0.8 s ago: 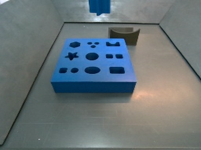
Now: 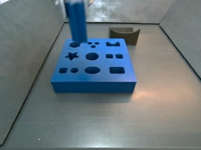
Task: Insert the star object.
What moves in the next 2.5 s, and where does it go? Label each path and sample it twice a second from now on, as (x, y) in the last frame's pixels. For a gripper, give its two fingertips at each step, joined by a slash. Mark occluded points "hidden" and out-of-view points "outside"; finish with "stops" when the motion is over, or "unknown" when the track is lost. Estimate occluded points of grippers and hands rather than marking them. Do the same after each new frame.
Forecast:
blue star-shaped peg: (78, 22) (71, 35) (67, 41) (67, 41) (69, 41) (71, 41)
robot gripper: (66, 18)/(86, 17) (60, 32)/(78, 30) (58, 38)/(74, 37) (58, 39)/(74, 37) (60, 39)/(76, 37) (62, 39)/(78, 37)

